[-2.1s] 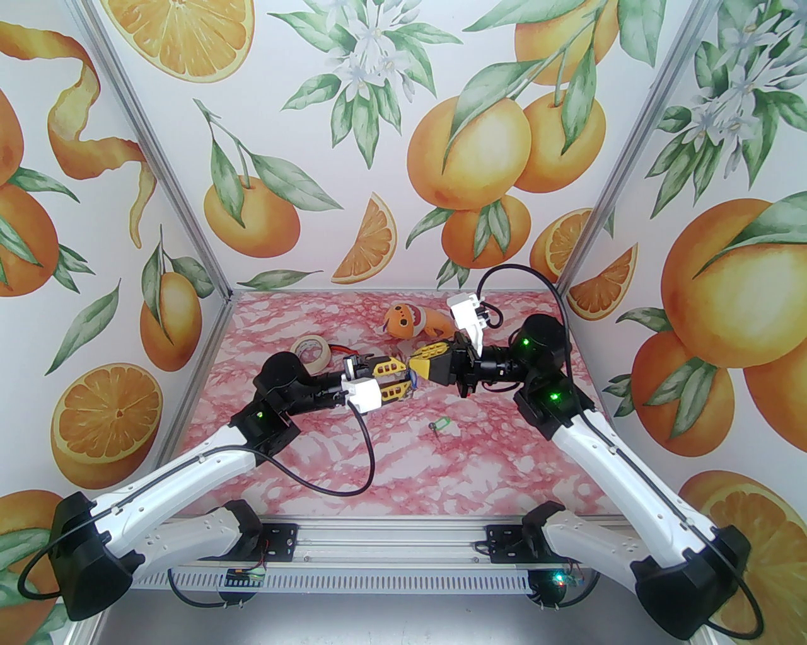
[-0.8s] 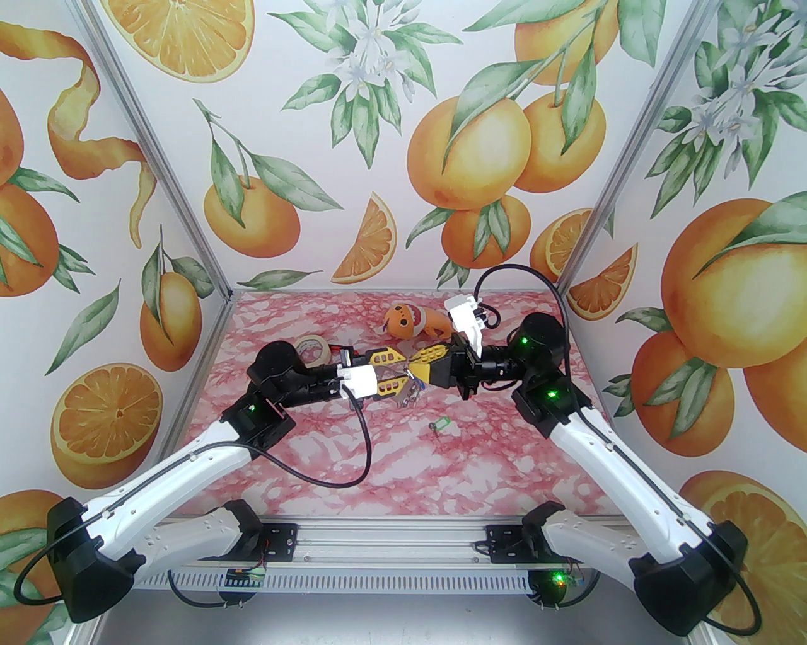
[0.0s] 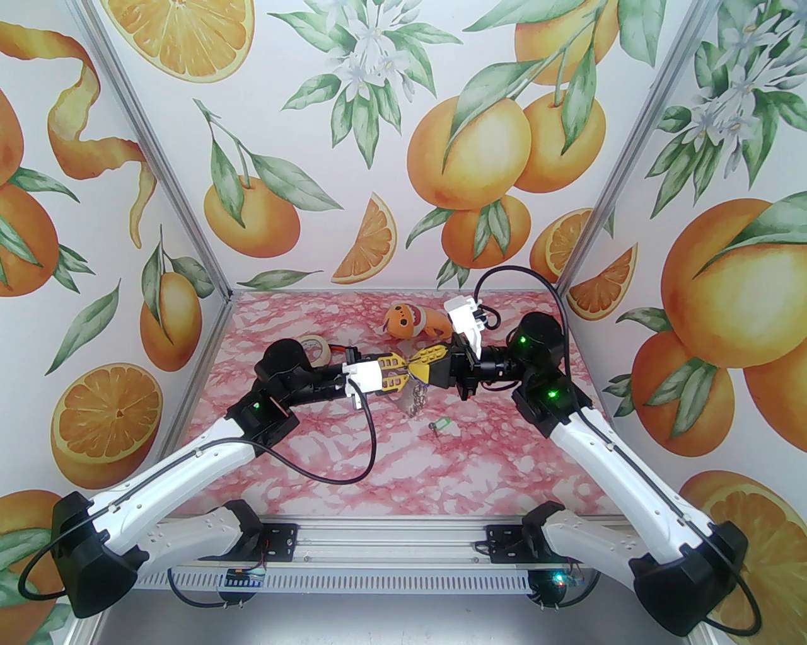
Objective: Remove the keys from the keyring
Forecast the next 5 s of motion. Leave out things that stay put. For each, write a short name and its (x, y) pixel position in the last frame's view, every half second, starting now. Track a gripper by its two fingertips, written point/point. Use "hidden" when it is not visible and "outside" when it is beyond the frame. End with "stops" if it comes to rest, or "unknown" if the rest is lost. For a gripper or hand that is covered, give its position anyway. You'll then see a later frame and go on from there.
left gripper: (410, 364)/(411, 377) (411, 362)/(412, 373) (413, 362)/(414, 369) (415, 360)/(415, 364) (414, 352)/(414, 356) (418, 353)/(418, 358) (420, 355)/(420, 364) (422, 356)/(420, 371) (422, 354)/(419, 373) (421, 353)/(419, 369) (417, 352)/(417, 361)

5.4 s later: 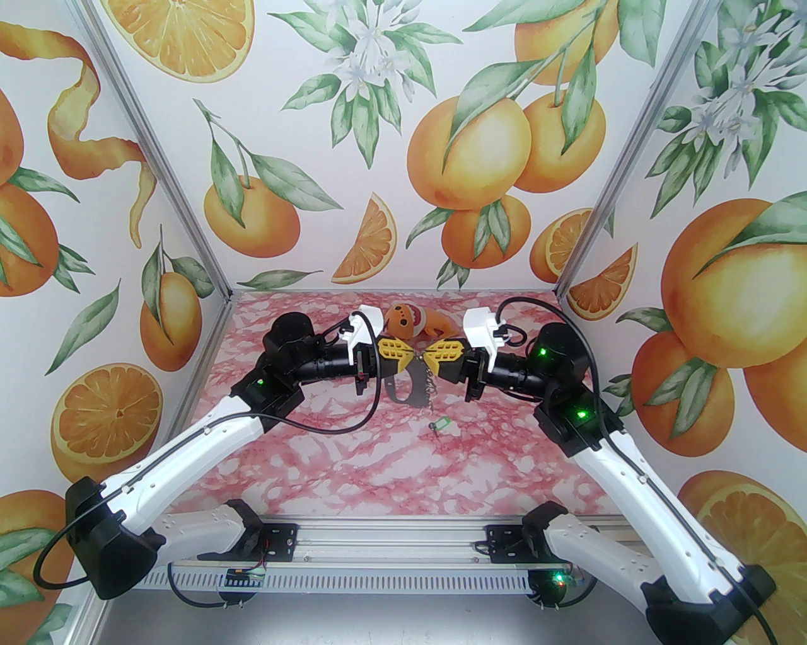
grey metal key holder plate with keyrings: (409, 383) (417, 383) (412, 392) (414, 393) (410, 394) (409, 387) (406, 379) (395, 377) (377, 383) (364, 412) (364, 417)
key with blue tag: (425, 365) (424, 365) (420, 368) (421, 371) (419, 371) (420, 366) (467, 408) (512, 439) (532, 442) stops
left gripper: (415, 351)/(415, 355) (414, 351)/(414, 356) (419, 353)/(419, 367) (419, 359)/(419, 366) (417, 359)/(417, 363) (414, 353)/(414, 356) (408, 344)/(408, 348) (394, 350)/(394, 354) (376, 367)/(376, 370) (338, 403)/(328, 405) (285, 384)/(263, 384)
right gripper: (422, 353)/(422, 356) (423, 353)/(423, 357) (420, 355)/(420, 359) (419, 357)/(419, 361) (422, 358)/(422, 362) (426, 355)/(426, 359) (430, 350)/(431, 354) (452, 359)/(456, 361) (484, 377)/(493, 377) (492, 374)/(509, 373) (497, 373)/(519, 373)

